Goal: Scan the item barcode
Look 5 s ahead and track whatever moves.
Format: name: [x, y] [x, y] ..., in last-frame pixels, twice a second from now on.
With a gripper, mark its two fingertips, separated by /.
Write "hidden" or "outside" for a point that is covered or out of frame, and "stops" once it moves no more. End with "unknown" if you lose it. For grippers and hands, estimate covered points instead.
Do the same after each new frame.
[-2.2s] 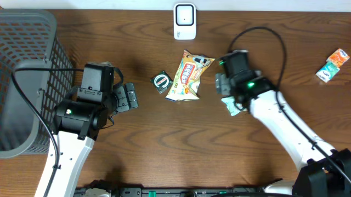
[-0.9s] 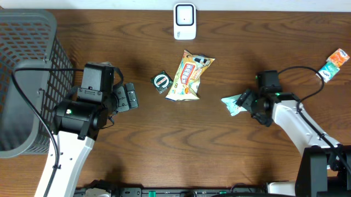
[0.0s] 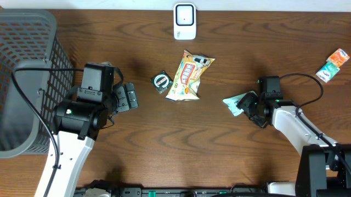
mint green wipes packet: [240, 103] [242, 105] [236, 99] [234, 99] [233, 99] [228, 95] [223, 91] [223, 91] [224, 91] [220, 84] [224, 50]
robot's right gripper: [240, 103]/[250, 114] [242, 107]/[243, 109] [238, 103]/[238, 103] [235, 90]/[240, 92] [233, 102]/[243, 108] [232, 100]/[232, 100] [232, 75]/[232, 75] [226, 85]/[235, 88] [222, 93]/[229, 96] [218, 87]/[218, 87] [225, 47]/[225, 47]

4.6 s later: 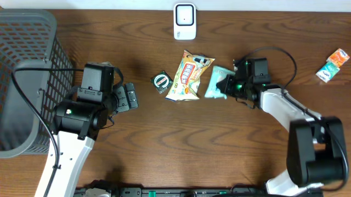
mint green wipes packet: [219, 83] [225, 42] [194, 9] [185, 12] [189, 18] [233, 14] [286, 45] [312, 64] [317, 67] stops
robot's right gripper: [218, 84]/[218, 84] [224, 42]/[224, 42] [194, 5]/[194, 5] [185, 13]/[185, 13] [187, 22]/[187, 22] [232, 15]/[232, 15] [306, 44]/[307, 44] [309, 54]/[325, 60] [255, 62]/[265, 69] [216, 75]/[228, 79] [216, 65]/[229, 70]

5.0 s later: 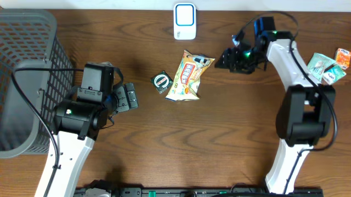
yellow snack bag: [188, 77] [188, 77] [188, 77] [187, 77] [189, 79] [189, 80] [189, 80] [190, 81] [194, 81] stops
robot's right gripper: [216, 65]/[229, 70] [198, 66]/[217, 67] [188, 73]/[208, 74] [192, 81]/[193, 81] [198, 73]/[198, 73] [188, 74]/[208, 74] [187, 74]/[203, 74] [189, 79]/[189, 79] [201, 69]/[201, 69] [196, 74]/[214, 72] [199, 82]/[199, 82]

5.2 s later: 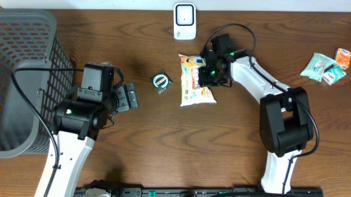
yellow snack bag: [196, 80] [202, 80] [203, 80] [201, 80] [200, 80] [207, 81] [220, 81] [231, 82] [235, 83] [232, 87] [213, 93]
robot's right gripper: [199, 82]/[199, 82] [213, 72]/[213, 72] [209, 73]/[223, 71] [206, 77]/[219, 77] [196, 86]/[205, 86] [200, 84]/[200, 84] [219, 85]/[219, 85] [239, 80]/[239, 80] [241, 83]/[241, 83] [230, 94]/[241, 85] [206, 97]/[209, 93]

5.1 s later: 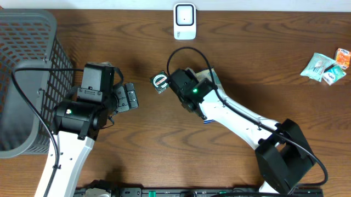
robot's right gripper: [205, 93]/[209, 90] [217, 76]/[217, 76] [211, 83]/[211, 83] [207, 93]/[207, 93] [215, 69]/[215, 69] [205, 91]/[205, 91] [215, 71]/[215, 71] [218, 88]/[218, 88] [218, 101]/[218, 101] [215, 77]/[215, 76] [204, 83]/[204, 83]

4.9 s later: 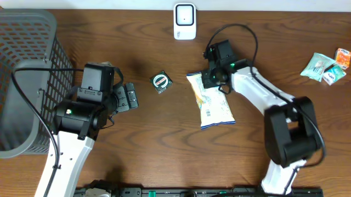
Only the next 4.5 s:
robot's right gripper: [206, 80]/[206, 80] [207, 80]/[207, 80] [217, 96]/[217, 96] [214, 117]/[214, 117] [201, 82]/[201, 82] [199, 82]/[199, 82] [186, 90]/[186, 90] [208, 92]/[209, 92] [213, 112]/[213, 112] [208, 86]/[224, 83]

